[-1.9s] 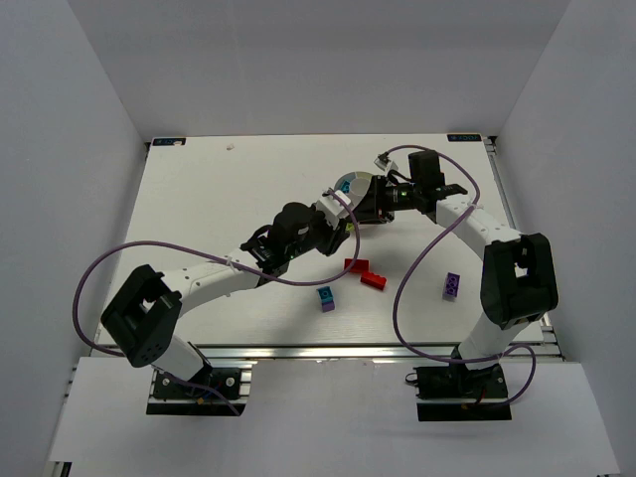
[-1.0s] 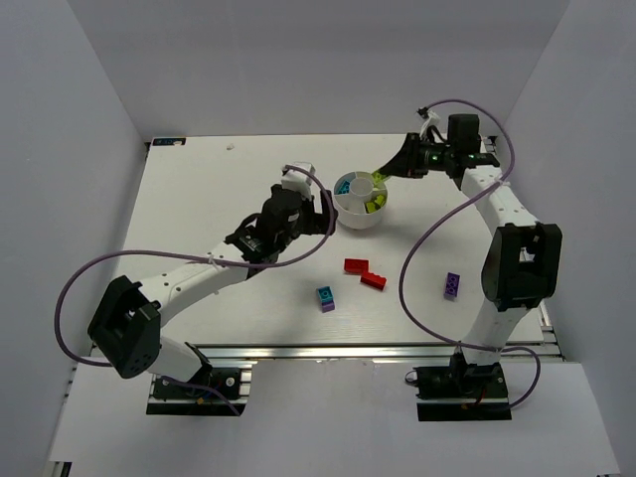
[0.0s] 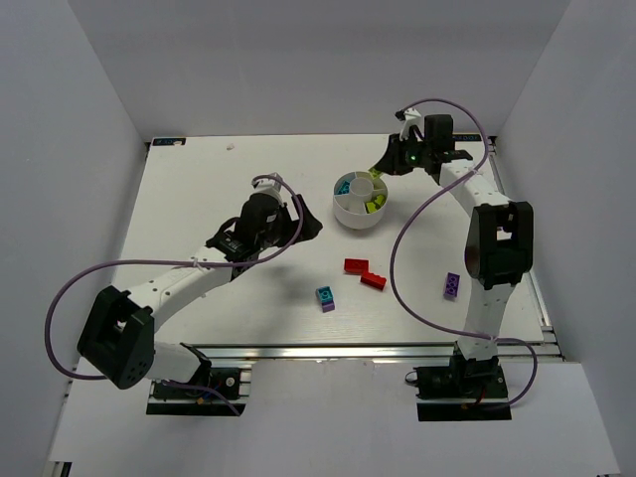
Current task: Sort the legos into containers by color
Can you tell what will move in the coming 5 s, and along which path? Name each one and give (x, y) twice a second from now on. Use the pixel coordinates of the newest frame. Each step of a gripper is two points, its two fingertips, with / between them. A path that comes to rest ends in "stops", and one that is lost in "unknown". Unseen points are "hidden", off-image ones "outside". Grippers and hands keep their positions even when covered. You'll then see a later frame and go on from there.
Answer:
teal lego brick: (325, 294) (325, 294) (325, 294) (325, 294) (325, 294) (325, 294) (325, 294) (327, 291) (333, 272) (339, 263) (345, 252)
light purple lego brick: (327, 303) (327, 303) (327, 303) (327, 303) (327, 303) (327, 303) (327, 303) (330, 301) (336, 281) (346, 261) (354, 250)
robot's left gripper: (293, 231)/(320, 225) (292, 236)/(318, 230) (292, 243)/(318, 238) (294, 252)/(317, 247) (299, 265)/(321, 259) (308, 280)/(334, 271) (310, 294)/(334, 287) (320, 291)/(331, 288) (327, 269)/(339, 266) (337, 254)/(344, 261) (346, 244)/(351, 254)
robot's right gripper: (378, 167)/(381, 166) (375, 170)/(378, 169) (370, 174)/(382, 169) (378, 178)/(396, 163) (386, 209)/(391, 198) (390, 215)/(402, 201) (391, 211)/(405, 197) (394, 210)/(407, 196) (385, 223)/(393, 213) (355, 228)/(360, 222) (361, 249)/(353, 226)

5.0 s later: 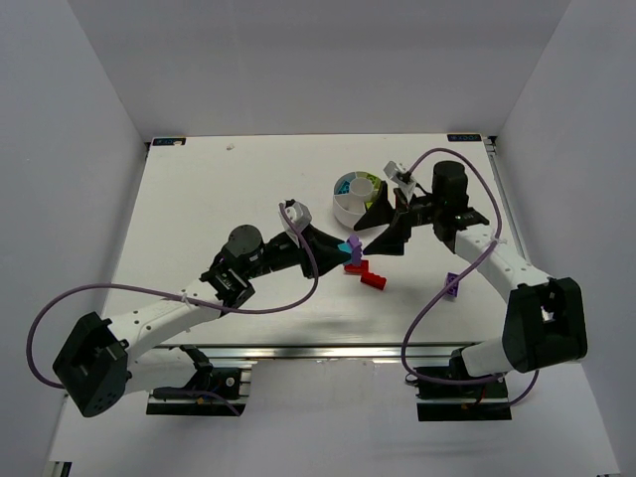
teal lego brick: (345, 251) (346, 260) (336, 256) (319, 239) (319, 236) (321, 238) (316, 239) (305, 239) stops
light purple lego brick: (355, 249) (356, 258) (347, 255) (329, 238) (328, 235) (331, 237) (333, 235) (340, 221) (348, 213) (347, 201) (350, 204)
robot's left gripper: (346, 244)/(350, 254) (347, 250)/(351, 260) (333, 243)/(338, 254) (318, 231)/(326, 242) (318, 227)/(325, 238) (320, 229)/(327, 241) (320, 231)/(326, 243) (302, 233)/(310, 243) (301, 233)/(309, 241) stops
robot's right gripper: (361, 249)/(353, 227) (356, 250)/(344, 222) (353, 250)/(342, 221) (337, 227)/(332, 193) (337, 249)/(327, 217) (331, 247)/(322, 224) (330, 241)/(325, 227) (340, 217)/(338, 204) (345, 214)/(344, 201) (348, 208)/(343, 197) (350, 210)/(345, 199)

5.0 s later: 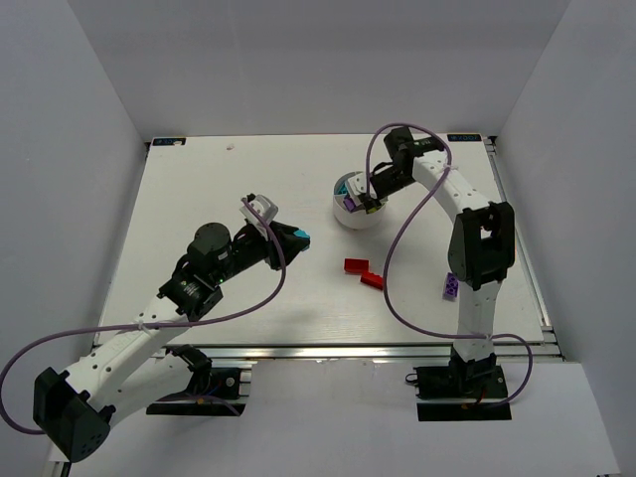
teal lego brick: (301, 238) (307, 234) (316, 223) (334, 189) (341, 182) stops
robot's left gripper: (300, 230)/(309, 238) (300, 229)/(309, 237) (315, 214)/(324, 220) (328, 176)/(337, 180) (339, 173)/(347, 177) (342, 172)/(349, 174) (340, 172)/(351, 175) (339, 170)/(346, 172) (279, 179)/(296, 179) (247, 219)/(273, 212) (240, 224)/(267, 216)
robot's right gripper: (350, 211)/(345, 200) (352, 213)/(346, 198) (355, 214)/(349, 184) (384, 185)/(385, 183) (392, 196)/(394, 192) (393, 199)/(396, 193) (393, 200)/(398, 190) (394, 205)/(409, 180) (419, 230)/(427, 222) (438, 268)/(462, 263) (442, 266)/(463, 267)

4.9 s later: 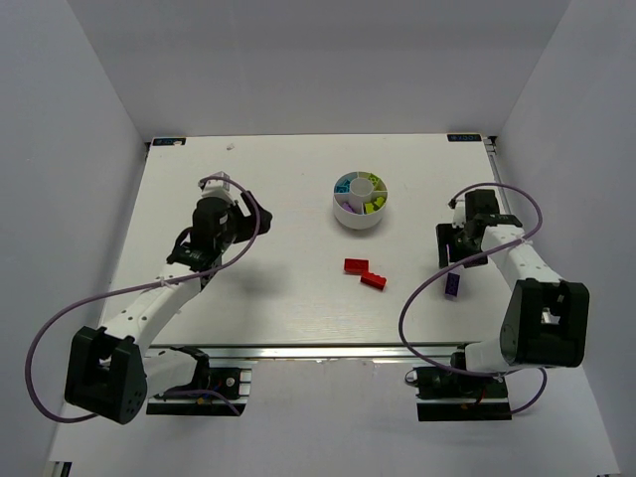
dark purple lego brick: (451, 285) (451, 285) (446, 279) (432, 263) (416, 249) (405, 242) (398, 236) (385, 228) (379, 223) (381, 221) (365, 193)
robot's left gripper: (243, 222)/(269, 214) (240, 225)/(266, 217) (239, 230)/(264, 221) (245, 231)/(270, 222) (250, 230)/(272, 220) (242, 228)/(268, 216) (238, 231)/(266, 224) (263, 214)/(291, 213) (261, 233)/(288, 230) (257, 238)/(283, 232) (252, 238)/(278, 230)
robot's right gripper: (440, 267)/(464, 266) (441, 275)/(462, 277) (441, 282)/(452, 283) (417, 255)/(428, 251) (408, 241)/(418, 237) (399, 240)/(408, 233) (394, 236)/(401, 228) (364, 222)/(370, 215) (372, 225)/(378, 217) (374, 225)/(380, 218) (354, 177)/(361, 169)

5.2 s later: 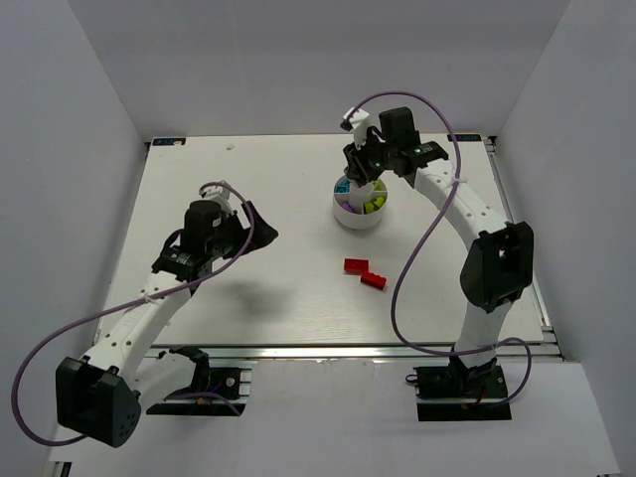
dark purple lego brick: (356, 178) (350, 196) (348, 196) (348, 202) stops
red studded lego brick: (374, 281) (374, 281) (374, 281) (374, 281) (374, 281) (374, 281) (374, 281) (374, 281) (375, 276) (370, 204) (358, 168)
robot's left gripper: (250, 241)/(276, 233) (248, 246)/(273, 236) (247, 247)/(272, 235) (247, 249)/(271, 238) (247, 251)/(271, 239) (245, 254)/(269, 242) (244, 258)/(267, 246) stops
robot's right gripper: (347, 175)/(354, 168) (340, 194)/(347, 188) (338, 192)/(345, 185) (338, 200)/(346, 191) (336, 209)/(349, 186) (378, 294)/(375, 271) (373, 288)/(376, 270) (366, 282)/(369, 274) (368, 276)/(370, 269) (360, 182)/(365, 177) (355, 165)/(360, 161)

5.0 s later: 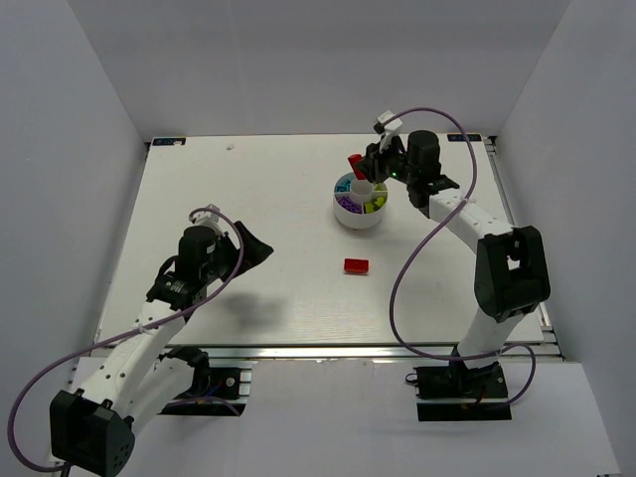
red studded lego brick: (358, 167) (354, 172) (359, 178) (362, 187) hidden (363, 190) stops
red rectangular lego brick: (356, 266) (356, 266) (356, 266) (356, 266) (356, 266) (356, 266) (355, 260) (352, 224) (361, 171) (359, 177) (360, 186)
robot's right gripper: (355, 164)/(361, 159) (352, 169)/(357, 164) (355, 176)/(362, 170) (356, 180)/(366, 169) (351, 248)/(353, 230) (350, 276)/(353, 254) (350, 270)/(351, 260) (350, 198)/(355, 189) (350, 170)/(356, 164) (350, 173)/(356, 168) (348, 179)/(360, 168)

